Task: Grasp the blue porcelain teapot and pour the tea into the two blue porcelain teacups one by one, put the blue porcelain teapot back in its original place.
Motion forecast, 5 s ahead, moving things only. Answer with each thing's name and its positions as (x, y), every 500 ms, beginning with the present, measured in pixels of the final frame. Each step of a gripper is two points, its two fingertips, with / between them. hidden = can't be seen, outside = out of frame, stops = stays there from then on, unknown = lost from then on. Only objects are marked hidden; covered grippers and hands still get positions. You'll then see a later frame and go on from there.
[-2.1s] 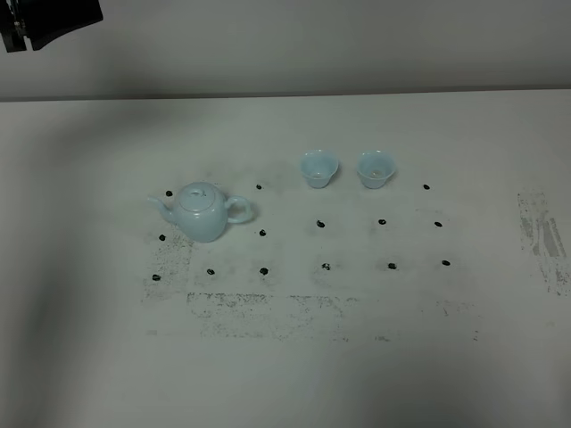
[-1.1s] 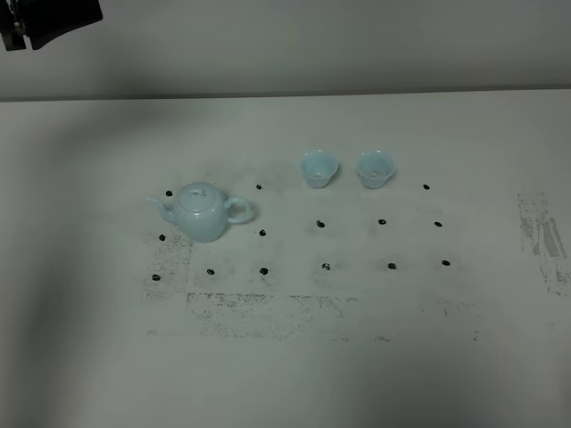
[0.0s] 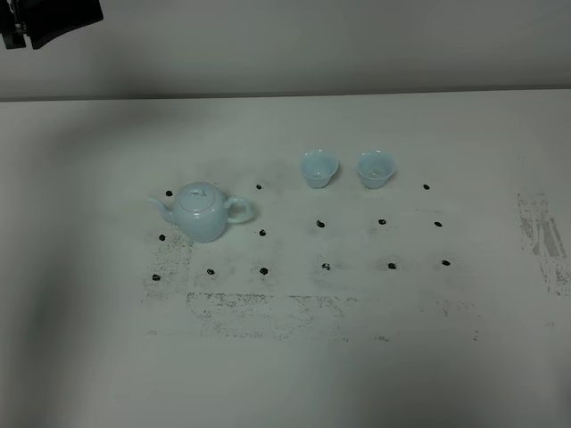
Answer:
left gripper: (93, 0)/(102, 12) (162, 36)/(172, 55) (231, 72)/(243, 98) (260, 112)/(273, 140) (249, 150)/(260, 174) (252, 176)/(263, 196) (251, 192)/(268, 209) (253, 195)/(272, 210) (257, 189)/(277, 202) (251, 192)/(271, 203) (247, 198)/(270, 209)

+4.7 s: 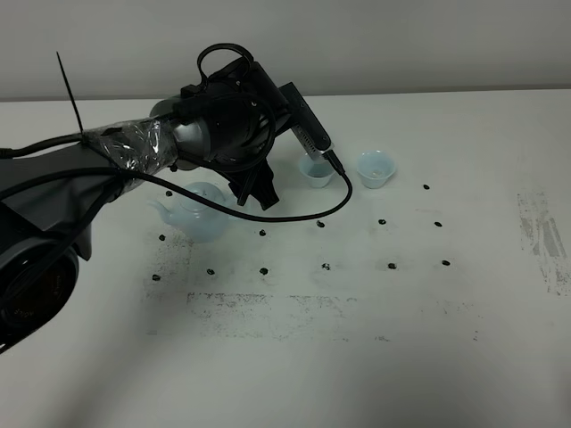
left gripper: (249, 193)/(269, 205) (245, 201)/(270, 212) (242, 207)/(270, 219) (258, 218)/(290, 227) (276, 229)/(312, 235) (282, 241)/(320, 245) (276, 253)/(316, 256) (267, 263)/(311, 264) (275, 273)/(319, 275) (301, 287)/(338, 292) (297, 282)/(332, 290)

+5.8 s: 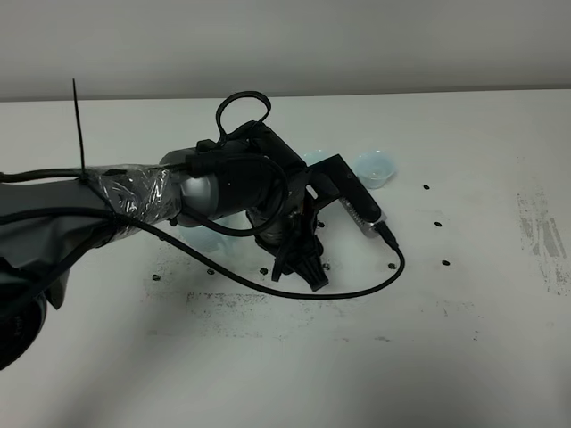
left gripper: (289, 272)/(319, 286) (257, 278)/(292, 290) (237, 285)/(279, 296) (222, 292)/(269, 302) (241, 299)/(287, 307) (246, 293)/(288, 305) (230, 293)/(276, 306) (215, 293)/(265, 306) (203, 294)/(256, 308) (190, 286)/(249, 299) (203, 278)/(261, 288)

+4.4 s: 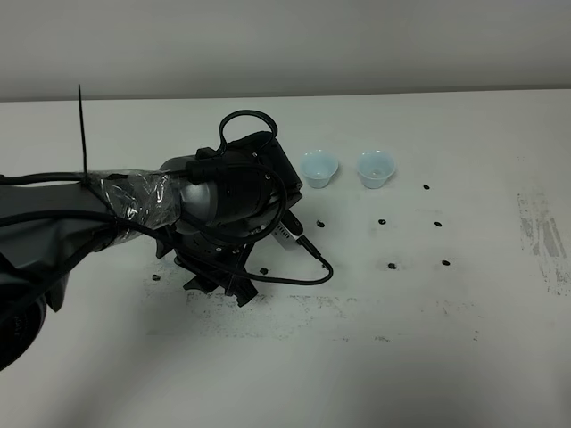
left gripper: (187, 287)/(246, 301) (200, 280)/(259, 290) (185, 277)/(239, 277) (162, 276)/(211, 263) (165, 267)/(209, 256) (174, 267)/(214, 260) (181, 267)/(220, 262) (182, 268)/(221, 263) (180, 266)/(219, 260) (183, 263)/(221, 256) (185, 263)/(223, 256)

